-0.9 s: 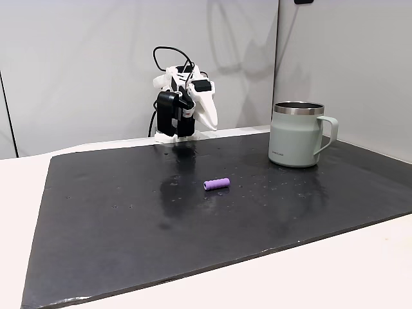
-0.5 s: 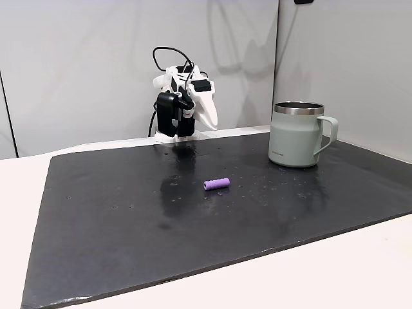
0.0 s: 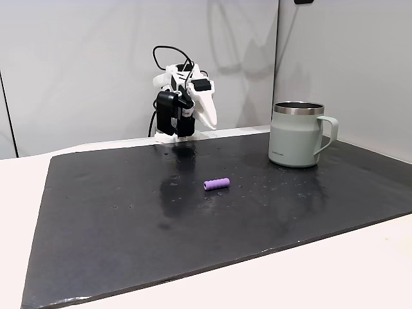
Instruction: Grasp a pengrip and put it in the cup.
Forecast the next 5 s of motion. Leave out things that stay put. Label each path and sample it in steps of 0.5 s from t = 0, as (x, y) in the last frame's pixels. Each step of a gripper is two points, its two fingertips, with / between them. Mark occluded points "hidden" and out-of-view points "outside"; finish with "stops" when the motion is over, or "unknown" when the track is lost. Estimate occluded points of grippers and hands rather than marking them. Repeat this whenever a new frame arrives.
purple pen grip: (217, 184) (217, 184) (217, 184) (217, 184) (217, 184) (217, 184) (217, 184) (217, 184) (218, 168) (228, 128) (247, 89)
white robot gripper: (215, 126)/(214, 129) (217, 98)/(215, 101) (203, 86)/(200, 94) (200, 96)/(198, 100) (207, 125)/(199, 126) (214, 158)/(200, 157) (218, 180)/(205, 177) (217, 190)/(208, 186) (213, 171)/(208, 169) (223, 130)/(218, 129) (243, 90)/(238, 91)

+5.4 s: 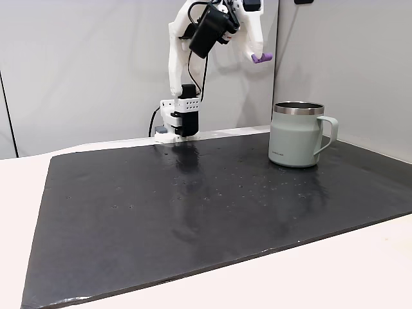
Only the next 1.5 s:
purple pen grip: (262, 58) (287, 62) (297, 66) hidden
white robot gripper: (259, 59)/(254, 61) (285, 63)/(281, 67) (297, 67)/(291, 71) (320, 47)/(292, 70)

